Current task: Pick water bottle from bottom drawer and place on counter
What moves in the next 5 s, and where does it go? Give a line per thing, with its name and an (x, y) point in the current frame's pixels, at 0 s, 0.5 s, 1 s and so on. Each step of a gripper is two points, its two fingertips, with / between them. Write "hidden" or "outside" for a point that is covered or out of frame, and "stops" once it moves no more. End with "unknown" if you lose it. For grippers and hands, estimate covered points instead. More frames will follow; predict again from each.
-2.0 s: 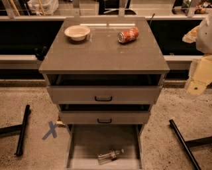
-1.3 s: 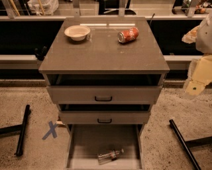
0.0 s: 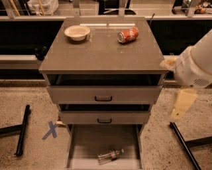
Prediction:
robot gripper: (160, 64)/(171, 120) (143, 82)/(157, 131) (132, 91)/(148, 139) (127, 96)/(145, 144) (123, 104)/(141, 152) (118, 111)/(137, 158) (113, 118)/(132, 161) (107, 128)/(126, 166) (107, 132)/(125, 168) (108, 135)/(125, 169) (113, 138)/(128, 169)

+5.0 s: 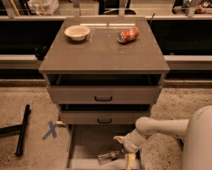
robot gripper: (113, 138)/(128, 169) (113, 138)/(127, 169) (112, 138)/(125, 169) (111, 138)/(124, 168) (110, 137)/(122, 166) (108, 136)/(119, 165) (107, 136)/(117, 164) (106, 137)/(116, 165) (106, 139)/(114, 164) (105, 143)/(112, 162) (106, 148)/(110, 159)

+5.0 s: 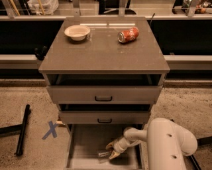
clear plastic water bottle: (110, 153) (113, 152) (118, 148) (119, 145) (121, 135) (126, 125) (131, 118) (134, 114) (138, 107) (143, 93) (143, 78)
robot gripper: (106, 148)/(110, 159) (109, 147)/(113, 158) (115, 143)/(119, 154) (116, 140)/(120, 151) (118, 130)/(123, 141) (123, 120)/(127, 131) (128, 112)/(133, 125) (130, 108)/(134, 121) (135, 100)/(139, 113) (139, 86)/(143, 100) (139, 71)/(142, 86)

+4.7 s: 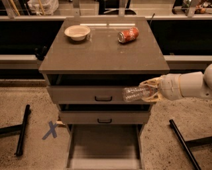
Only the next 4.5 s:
clear plastic water bottle: (143, 92) (144, 71) (140, 59) (135, 51) (132, 48) (130, 49) (129, 53) stops
robot gripper: (139, 85)/(142, 99) (139, 64)/(142, 79) (137, 52)/(139, 66) (133, 43)/(134, 57) (130, 41)/(131, 53) (127, 42)/(129, 54) (125, 46)/(127, 57) (125, 45)/(127, 57) (127, 39)/(128, 61) (129, 34)/(129, 65)

